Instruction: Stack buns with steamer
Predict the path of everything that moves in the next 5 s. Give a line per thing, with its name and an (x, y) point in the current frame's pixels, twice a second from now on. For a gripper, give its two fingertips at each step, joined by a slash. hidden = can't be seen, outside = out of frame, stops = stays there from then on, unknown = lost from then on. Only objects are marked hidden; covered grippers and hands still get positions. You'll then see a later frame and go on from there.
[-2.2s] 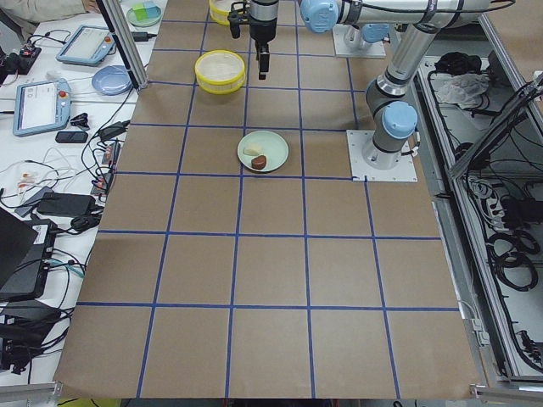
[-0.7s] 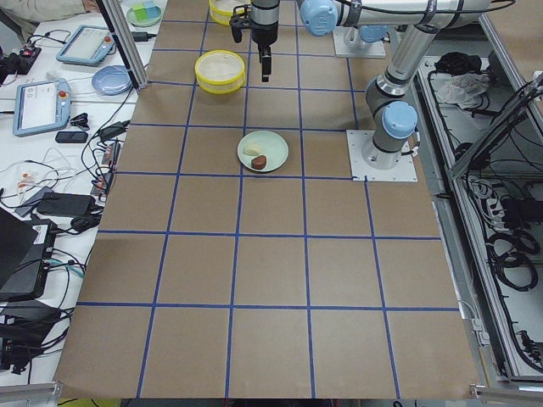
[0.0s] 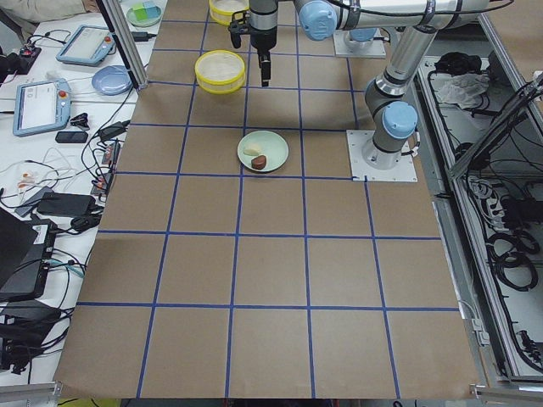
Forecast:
white bun: (252, 150) (252, 150) (252, 150) (252, 150) (252, 150) (248, 145) (231, 124) (218, 105) (217, 91) (216, 77) hidden
robot's left gripper: (264, 89)/(262, 71) (252, 115)/(253, 97) (242, 134)/(247, 117) (245, 147)/(250, 131) (248, 153)/(252, 139) (250, 151)/(251, 147) (231, 131)/(231, 129) (209, 89)/(209, 87) (208, 74)/(207, 73) (213, 72)/(213, 71) (216, 78)/(215, 74)
robot's right gripper: outside outside outside outside (233, 2)/outside (233, 1)/outside outside outside outside outside outside

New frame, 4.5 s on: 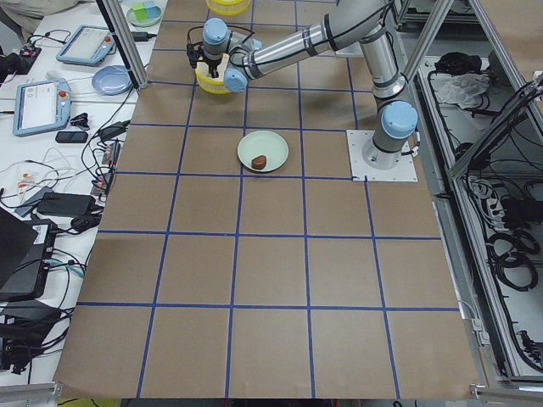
yellow steamer tier: (228, 1) (224, 5) (221, 11) (218, 20) (215, 32) (213, 47) (216, 55) stops
robot's left gripper: (213, 72)/(213, 71) (216, 78)/(215, 74) (218, 84)/(213, 66) (213, 94)/(210, 76) (217, 124)/(215, 107) (242, 157)/(240, 139) (254, 166)/(251, 148) (256, 166)/(253, 148) (260, 167)/(257, 149) (264, 164)/(263, 155) (258, 161)/(258, 157)
robot's right gripper: outside outside outside (225, 7)/(225, 6) (224, 24)/(225, 23) (222, 38)/(223, 37) (224, 44)/(225, 43) (228, 44)/(228, 43) stops

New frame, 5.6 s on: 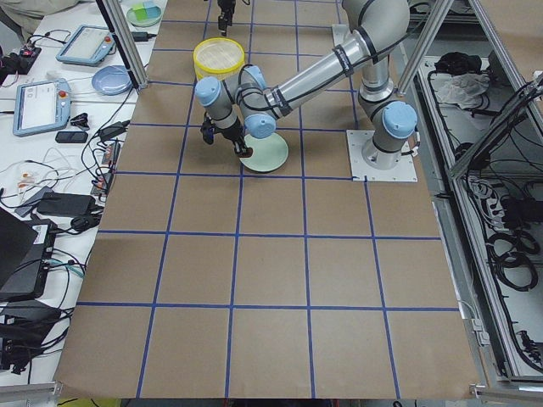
brown bun: (245, 153) (220, 110) (218, 90) (220, 73) (221, 57) (222, 61) (223, 64) hidden hidden hidden hidden
robot's left gripper: (246, 153)/(246, 151) (222, 116)/(222, 113) (208, 73)/(207, 71) (219, 58)/(218, 56) (221, 59)/(221, 56) (222, 65)/(220, 58) (225, 68)/(218, 49) (221, 68)/(218, 48) (220, 82)/(221, 64) (236, 88)/(239, 72) (252, 79)/(253, 62)
robot's right gripper: (227, 39)/(232, 30) (238, 11)/outside outside stops

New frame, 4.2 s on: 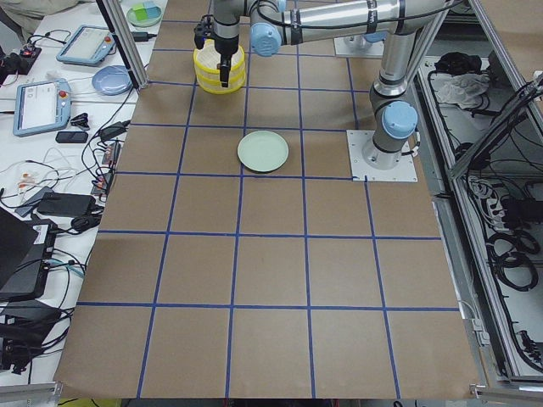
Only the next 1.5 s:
robot's left gripper: (224, 87)/(227, 69) (245, 84)/(248, 67) (255, 76)/(255, 59) (256, 76)/(256, 58)

